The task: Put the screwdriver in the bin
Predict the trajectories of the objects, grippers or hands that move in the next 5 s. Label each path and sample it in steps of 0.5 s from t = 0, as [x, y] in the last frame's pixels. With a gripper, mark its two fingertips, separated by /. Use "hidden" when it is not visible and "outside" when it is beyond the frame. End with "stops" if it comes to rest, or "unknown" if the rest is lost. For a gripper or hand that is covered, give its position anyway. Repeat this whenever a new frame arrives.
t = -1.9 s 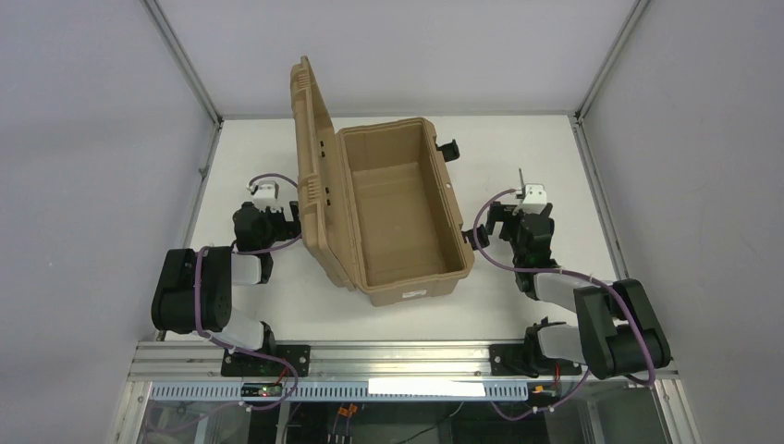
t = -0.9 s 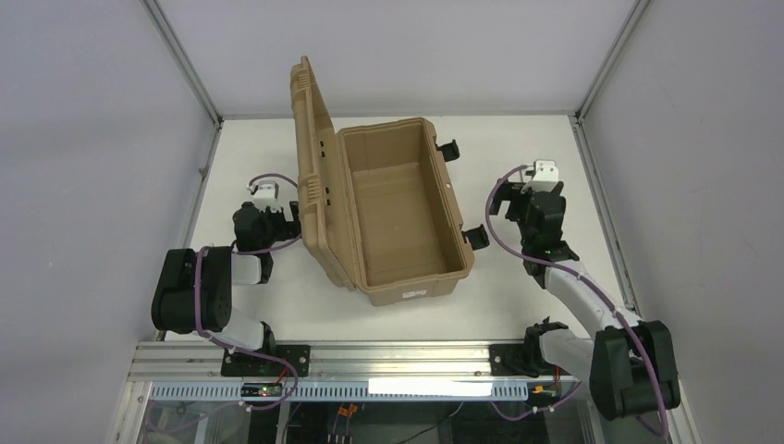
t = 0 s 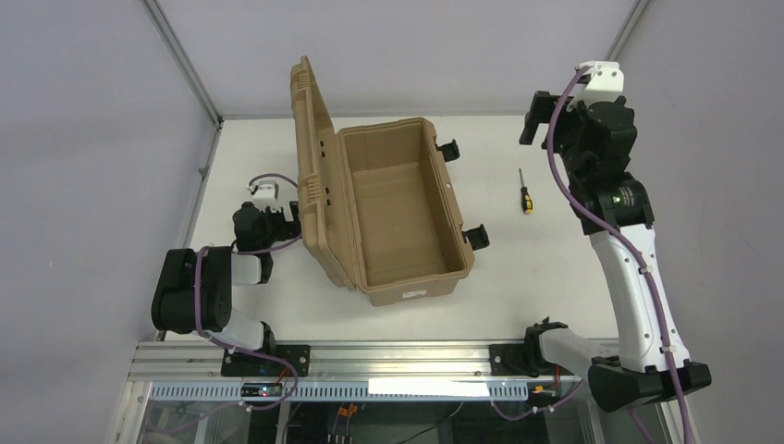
black and yellow screwdriver: [524, 193] [524, 193] [524, 193] [524, 193] [524, 193] [524, 190] [528, 182] [545, 140] [553, 107] [502, 104] hidden
right gripper: [523, 144]/[572, 150] [525, 128]/[574, 132] [523, 124]/[570, 128] [515, 152]/[557, 156] [508, 194]/[542, 197] [519, 204]/[529, 205] [523, 197]/[533, 198] [540, 156]/[550, 157] [547, 125]/[558, 126] [497, 125]/[508, 126] [436, 140]/[447, 139]

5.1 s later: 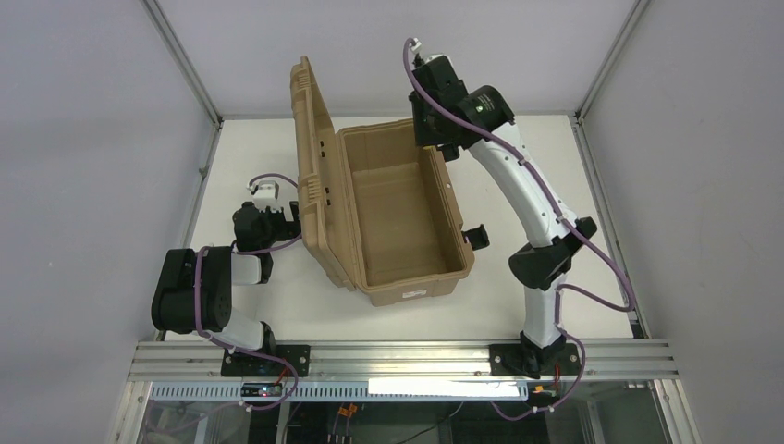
black and yellow screwdriver: hidden [399, 168] [401, 205] [395, 213] [390, 218] stops
right gripper: [419, 145]/[430, 144] [397, 187]/[408, 186] [398, 223]/[409, 221] [391, 230]/[405, 228] [380, 237]/[410, 231] [376, 222]/[414, 216] [377, 196]/[417, 189] [380, 173]/[422, 164] [418, 156]/[462, 149] [484, 136]/[529, 138] [512, 131]/[558, 135]

